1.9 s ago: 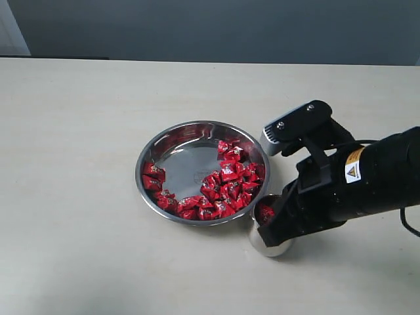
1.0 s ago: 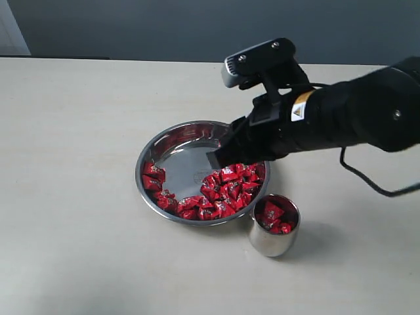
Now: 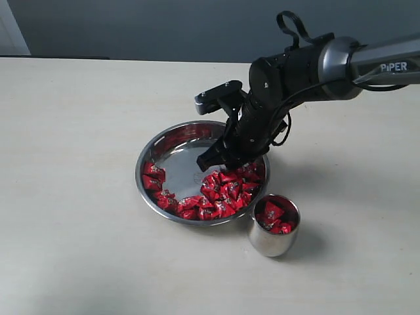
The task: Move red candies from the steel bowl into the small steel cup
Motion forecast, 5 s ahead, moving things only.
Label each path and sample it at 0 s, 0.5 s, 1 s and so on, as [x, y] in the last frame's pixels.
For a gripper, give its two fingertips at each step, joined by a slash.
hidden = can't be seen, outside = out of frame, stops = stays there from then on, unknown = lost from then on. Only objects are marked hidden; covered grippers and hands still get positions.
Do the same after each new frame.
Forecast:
red wrapped candy: [229, 171] [229, 173] [228, 155] [255, 185] [277, 211] [279, 216] [281, 221] stops
red wrapped candy: [212, 180] [211, 179] [207, 177] [207, 177] [207, 177] [207, 177] [207, 177] [207, 177] [206, 176] [204, 167] [199, 135]
red wrapped candy: [239, 171] [238, 175] [222, 173] [222, 173] [222, 173] [222, 173] [222, 173] [222, 173] [220, 175] [213, 174] [209, 145]
robot's right gripper: [218, 173]/[236, 164] [217, 178]/[235, 170] [215, 154]/[225, 150] [238, 150]/[249, 144] [264, 207]/[275, 201] [255, 201]/[275, 189] [249, 170]/[270, 160] [205, 158]/[223, 150] [200, 182]/[217, 174] [205, 177]/[206, 177] [196, 127]/[197, 127]

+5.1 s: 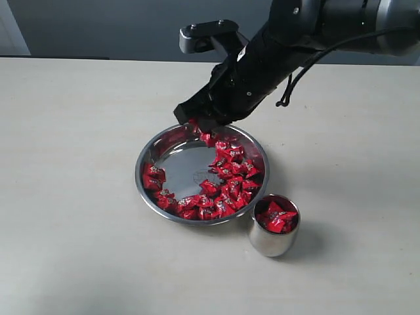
red wrapped candy: [198, 128] [190, 171] [190, 176] [188, 174] [188, 172] [189, 170] [189, 169] [189, 169] [189, 169] [188, 171] [188, 168]
red wrapped candy: [208, 138] [199, 177] [200, 178] [197, 176] [218, 185] [246, 197] [272, 200] [278, 212] [280, 217] stops
robot's right gripper: [197, 127]/[198, 127] [189, 159]/[195, 156] [186, 179]/[203, 170] [187, 180]/[196, 176] [187, 152]/[197, 147] [251, 206]/[262, 199] [275, 208]/[286, 201] [271, 207]/[291, 194] [220, 148]/[239, 139] [175, 159]/[196, 150] [177, 173]/[196, 164]

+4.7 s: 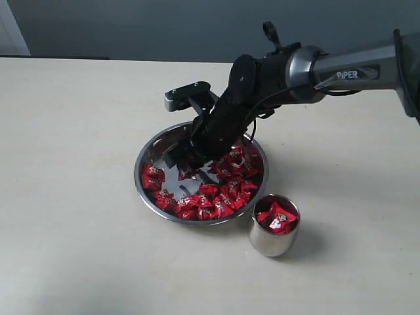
red wrapped candy: [188, 173] [187, 165] [187, 156] hidden [269, 201] [275, 205] [281, 210] stops
red wrapped candy: [280, 217] [280, 217] [280, 217] [280, 217] [281, 224] stops
robot's right gripper: [176, 170]/[196, 161] [184, 168]/[188, 166] [184, 162]/[185, 162] [228, 171]/[229, 170] [268, 210]/[269, 209] [278, 213]/[288, 207] [255, 176]/[277, 166] [208, 125]/[228, 118] [182, 175]/[201, 166] [158, 175]/[177, 167] [164, 194]/[181, 183]

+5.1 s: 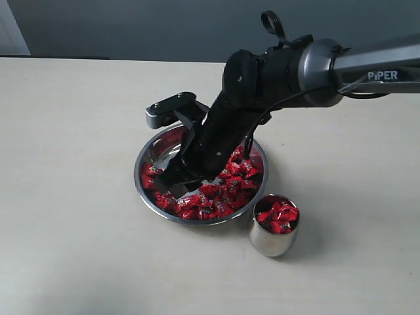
red wrapped candy: [188, 203] [186, 200] [184, 198] [183, 196] [181, 196] [180, 196] hidden hidden hidden [274, 207] [275, 205]
robot's right gripper: [166, 196]/[184, 185] [174, 212]/[190, 201] [178, 184]/[178, 184] [173, 203]/[187, 194] [170, 205]/[190, 192] [173, 192]/[182, 186] [187, 167]/[197, 160] [246, 218]/[255, 210] [267, 200]/[277, 192] [265, 205]/[284, 189] [231, 171]/[253, 159]

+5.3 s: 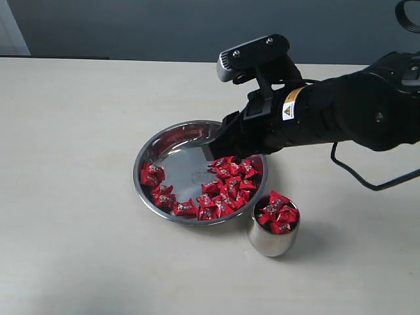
robot's right gripper: [215, 140]/[237, 130] [199, 128]/[221, 119] [175, 136]/[194, 127] [186, 156]/[204, 145] [206, 168]/[222, 157] [208, 171]/[224, 159] [202, 159]/[210, 153] [192, 113]/[203, 108] [253, 177]/[264, 170] [272, 211]/[283, 204] [272, 212]/[283, 204]

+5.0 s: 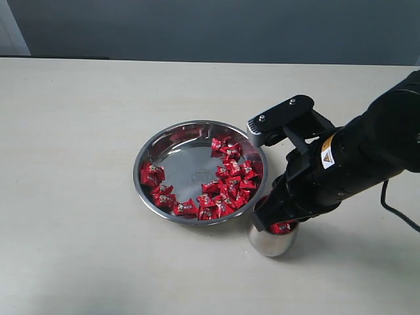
robot's right gripper: [272, 212]/[283, 204] [270, 223]/[281, 215] [258, 217]/[279, 203] [245, 195]/[267, 182] [221, 142]/[234, 137] [219, 112]/[220, 112] [271, 89]/[271, 89] outside outside outside outside

